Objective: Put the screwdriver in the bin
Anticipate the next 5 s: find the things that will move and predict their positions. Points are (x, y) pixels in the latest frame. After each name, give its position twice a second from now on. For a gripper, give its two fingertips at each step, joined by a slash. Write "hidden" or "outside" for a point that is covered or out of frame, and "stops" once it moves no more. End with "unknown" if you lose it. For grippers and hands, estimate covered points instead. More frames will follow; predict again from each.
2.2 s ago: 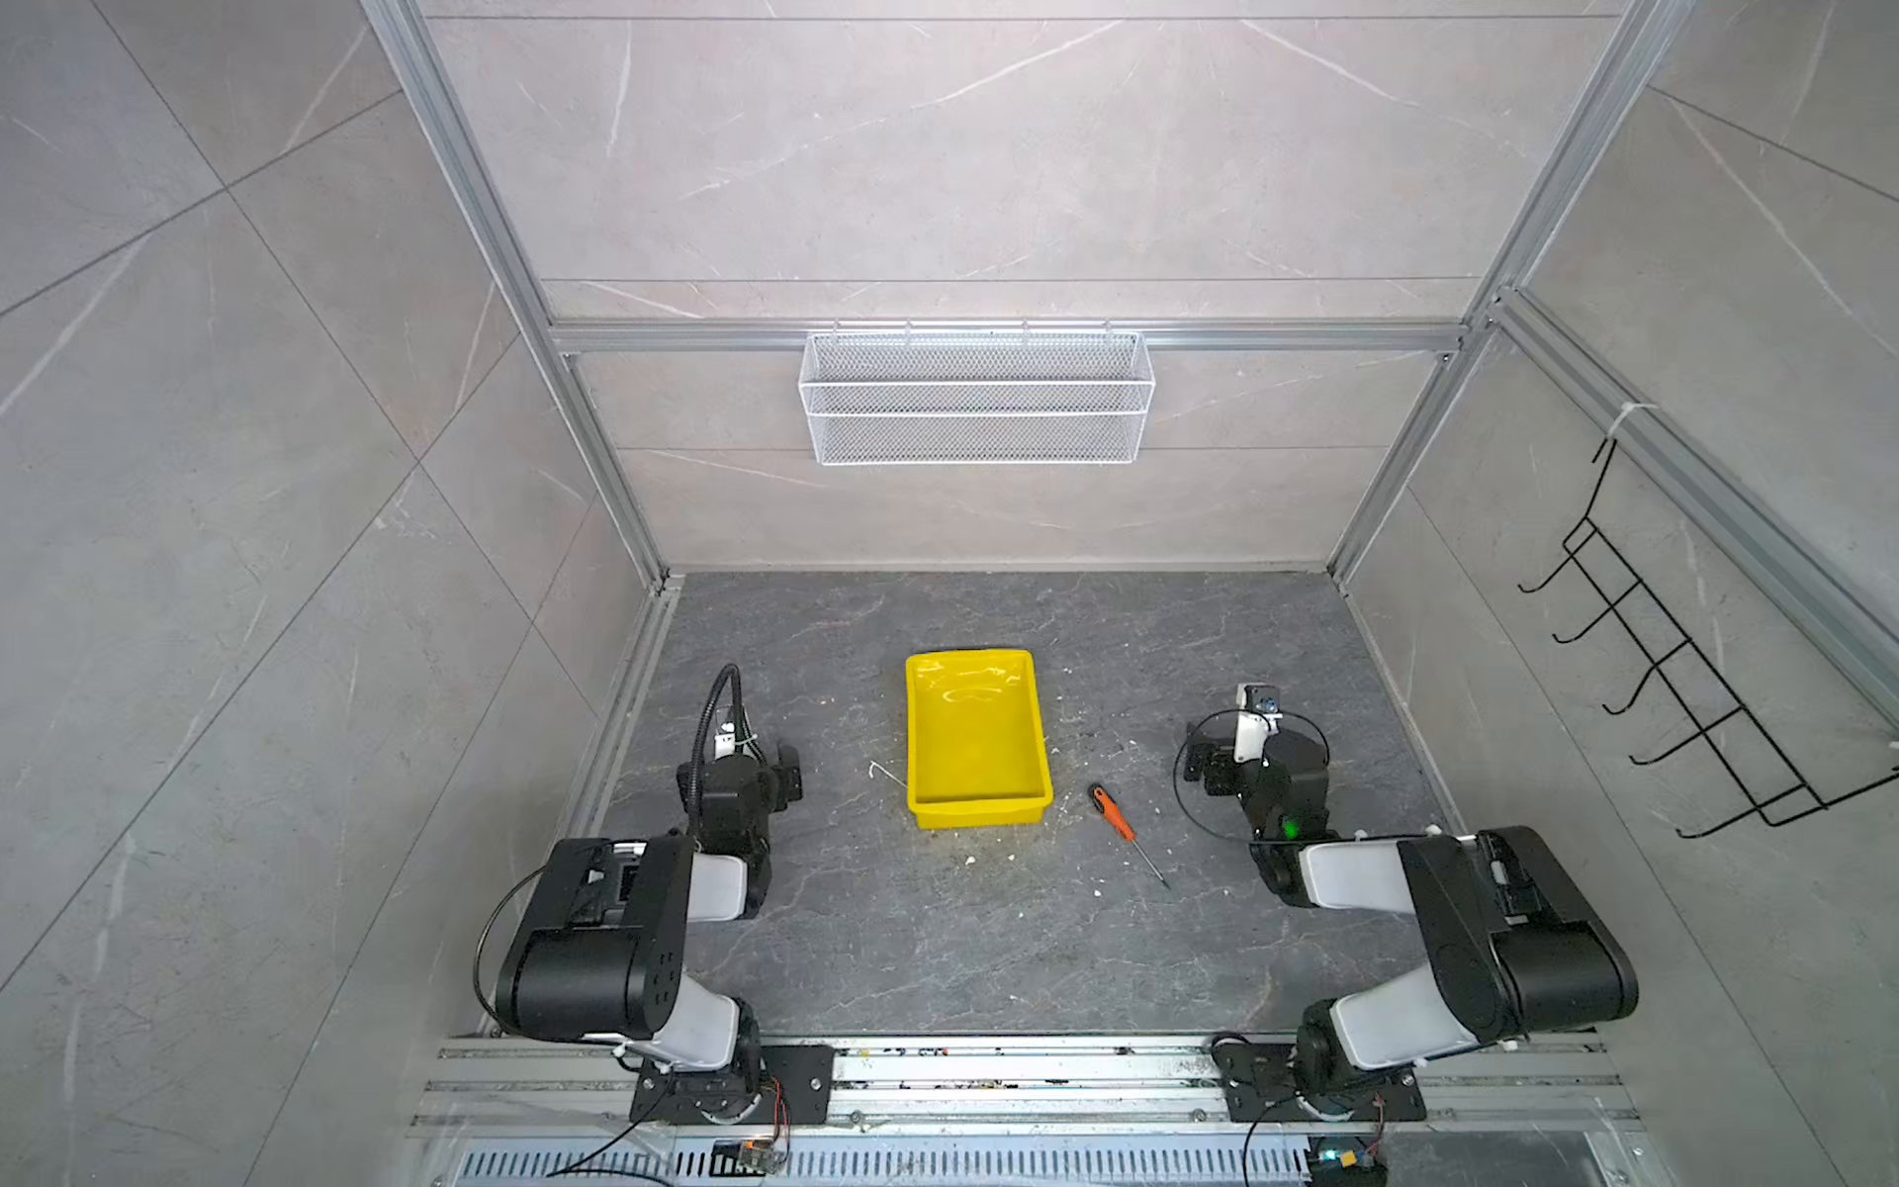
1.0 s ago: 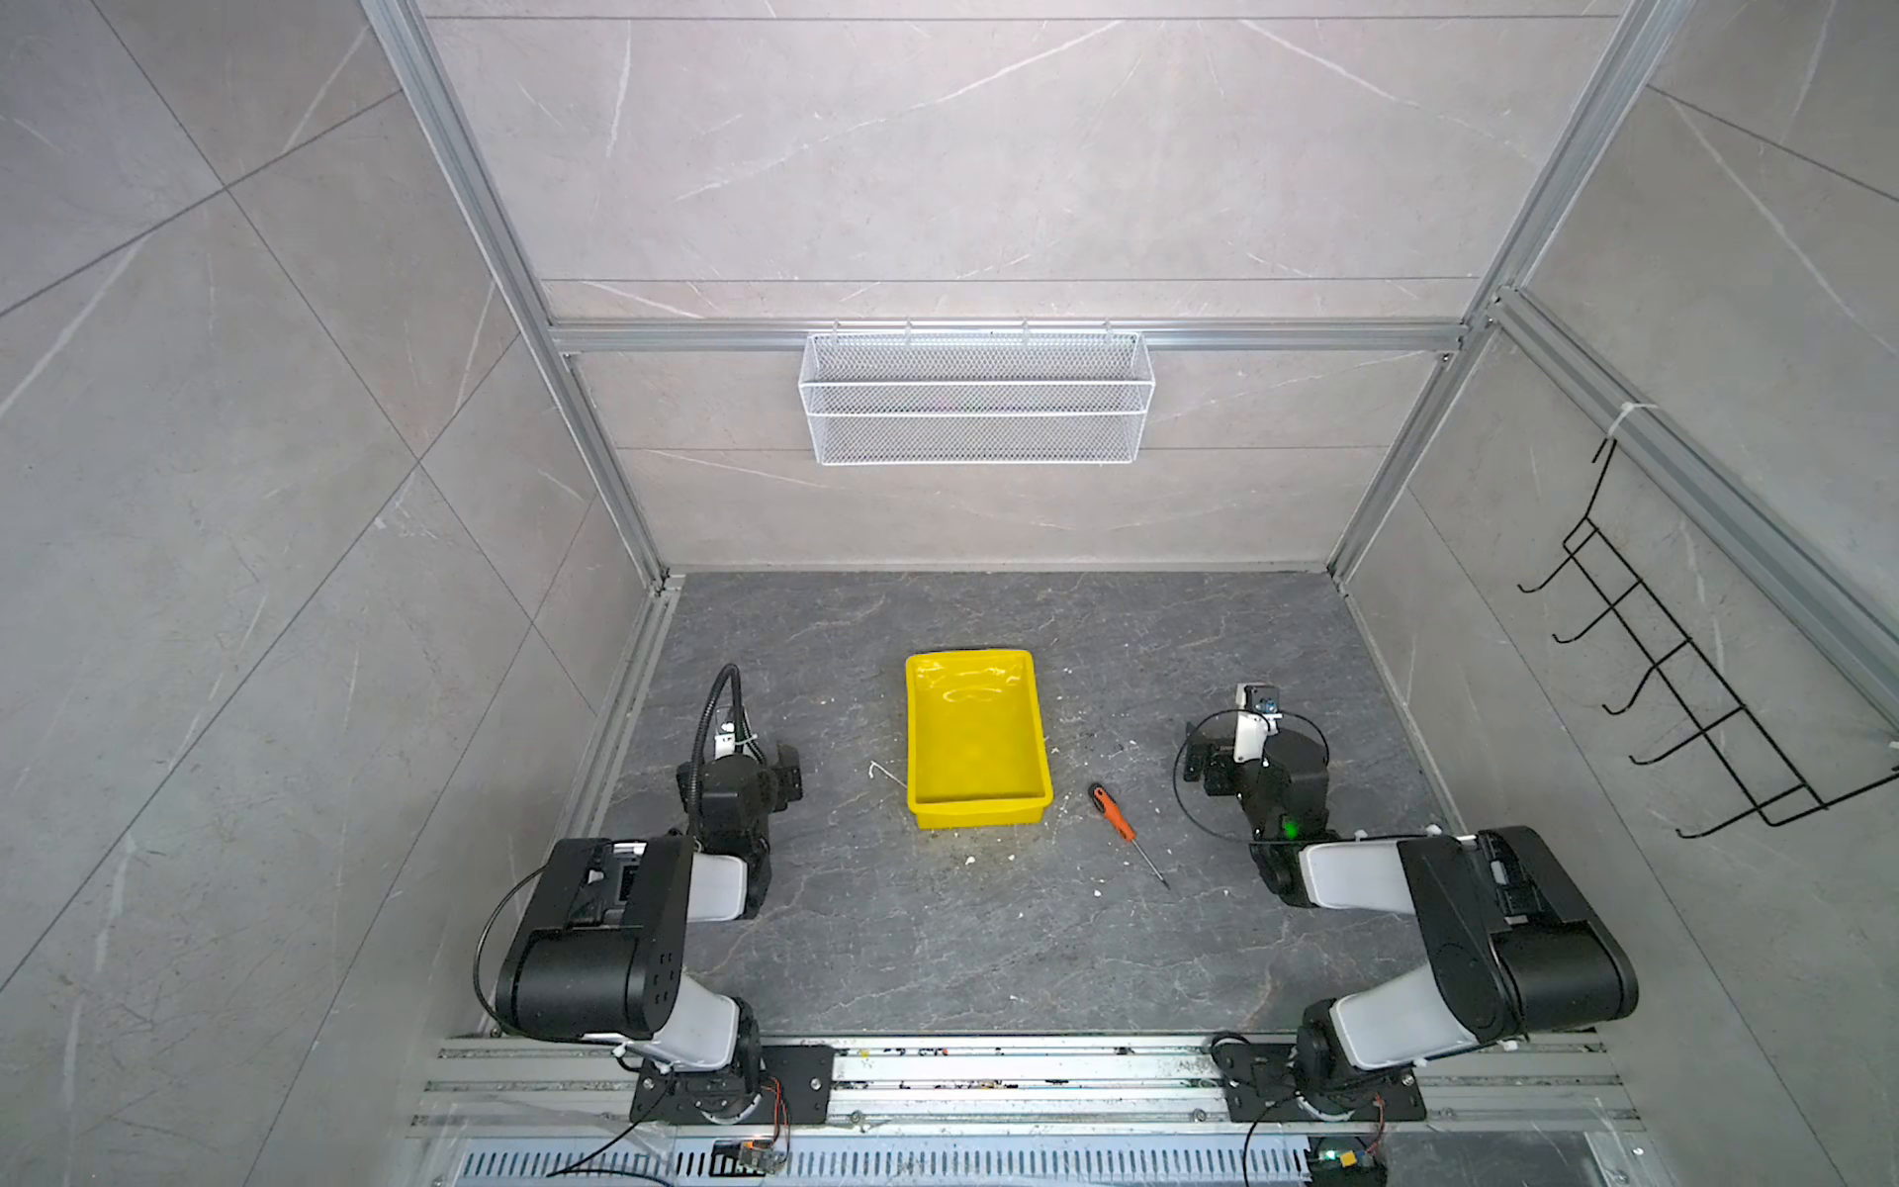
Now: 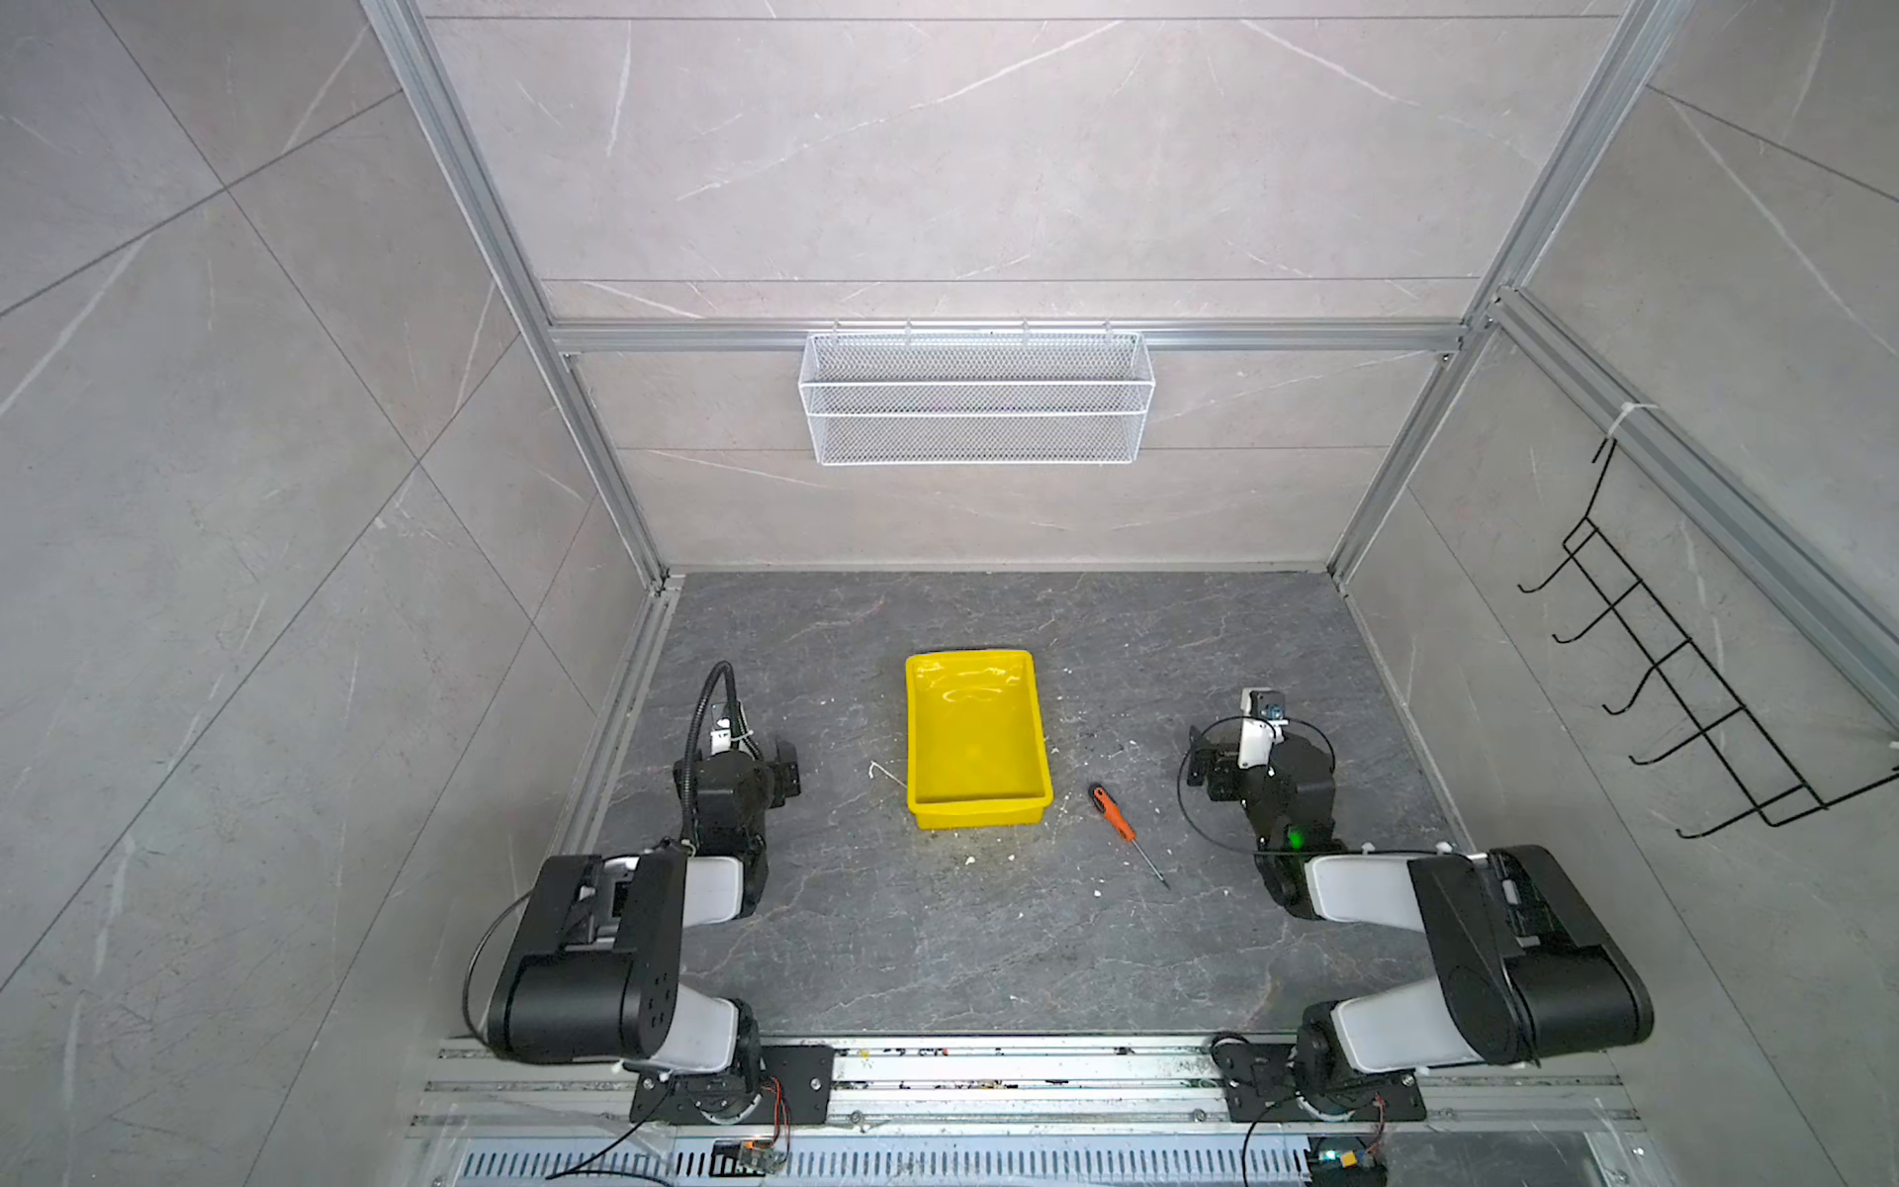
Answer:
left gripper: (706, 742)/(783, 739) (736, 692)/(807, 689) (763, 690)/(800, 699) (781, 737)/(803, 766) (792, 795)/(816, 829) (801, 782)/(828, 821) (799, 764)/(829, 805) (803, 713)/(835, 750) (811, 712)/(843, 748) (819, 723)/(851, 758) (817, 729)/(851, 764)
right gripper: (1196, 730)/(1270, 730) (1220, 711)/(1284, 716) (1220, 717)/(1258, 710) (1195, 764)/(1212, 733) (1138, 810)/(1142, 777) (1109, 818)/(1096, 786) (1114, 817)/(1103, 786) (1106, 821)/(1116, 799) (1119, 813)/(1135, 798) (1138, 803)/(1155, 794) (1084, 778)/(1102, 773)

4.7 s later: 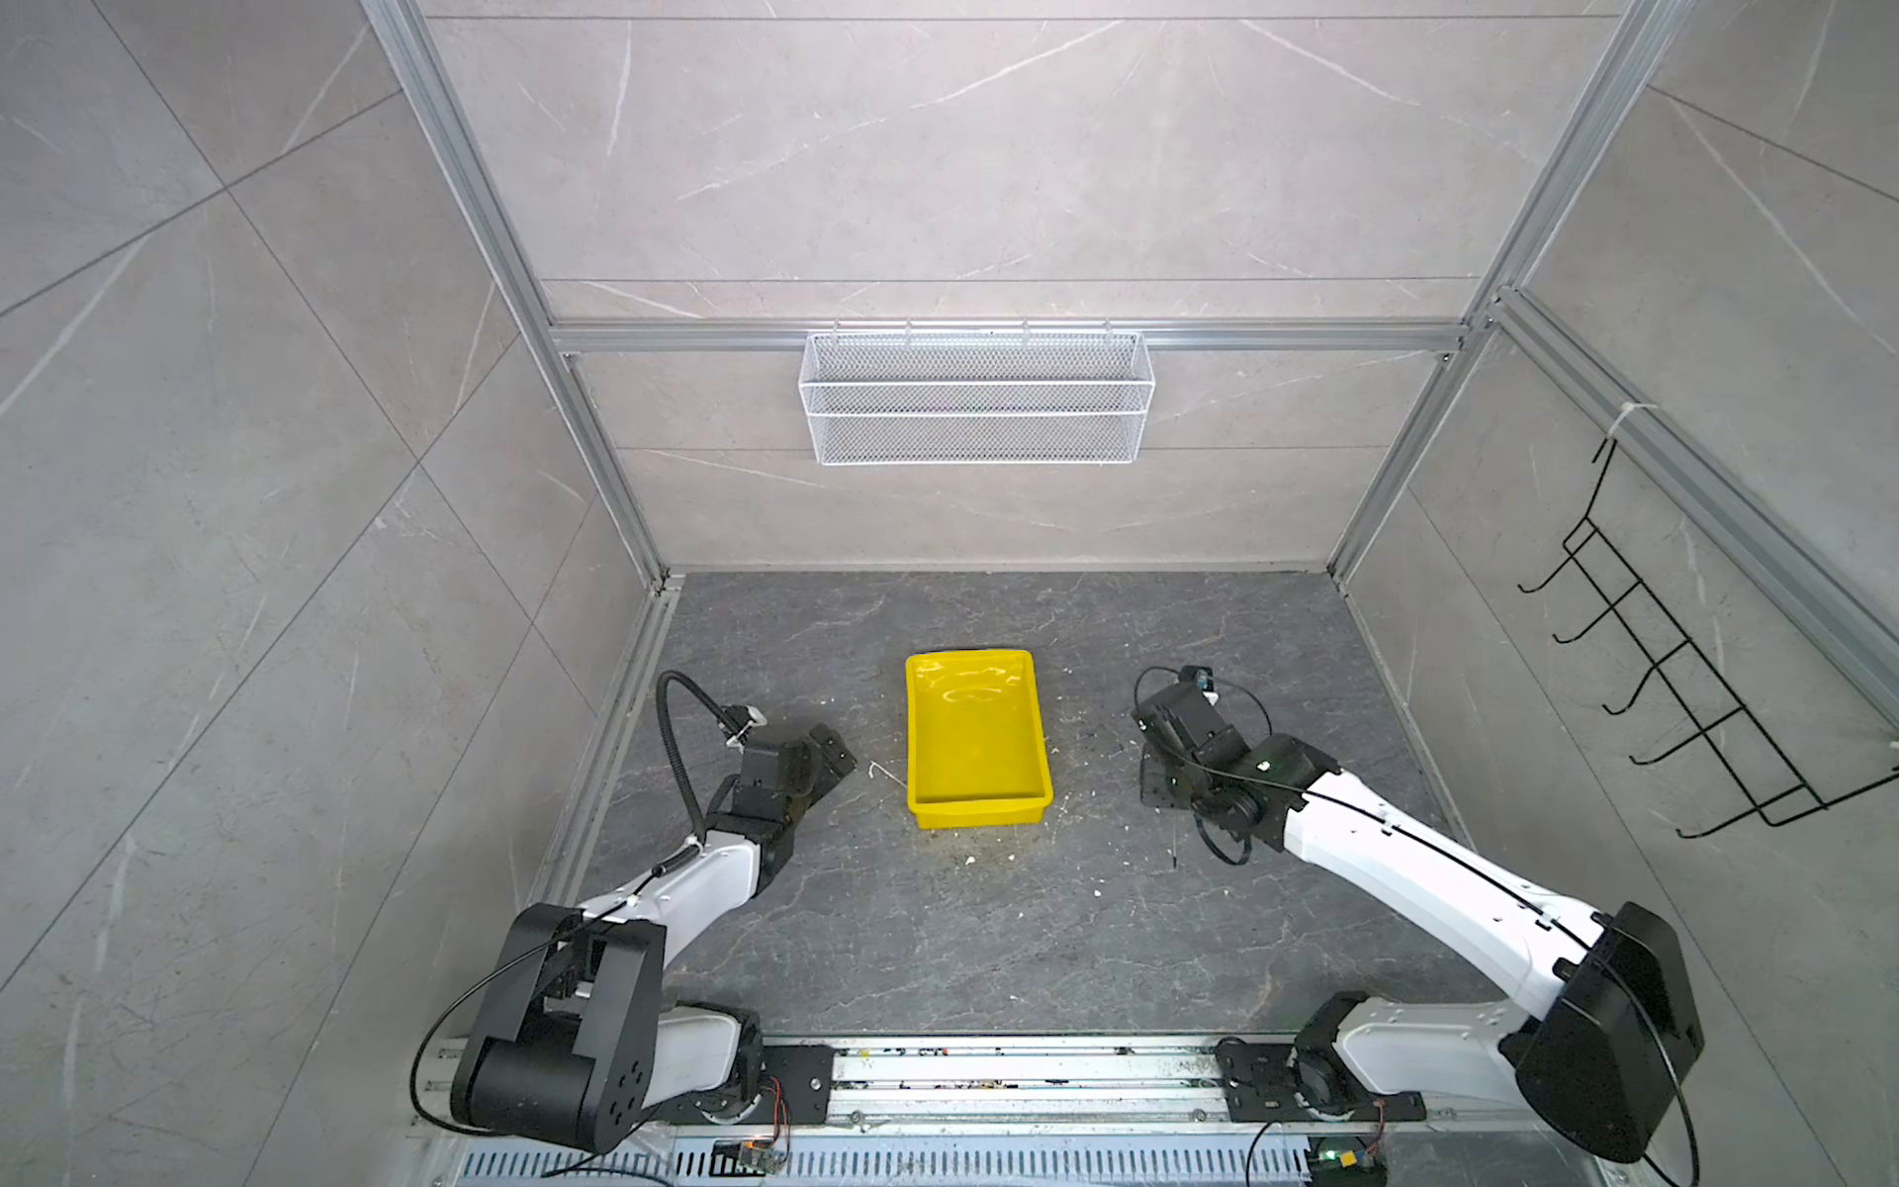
right gripper: (1145, 798)/(1163, 792) (1043, 764)/(1061, 760) (941, 730)/(958, 727) (933, 730)/(961, 730) (1022, 709)/(1047, 699) (1163, 748)/(1194, 737) (1217, 753)/(1259, 745) (1220, 746)/(1269, 742) (1216, 739)/(1272, 738) (1197, 736)/(1265, 736) (1188, 736)/(1260, 736)

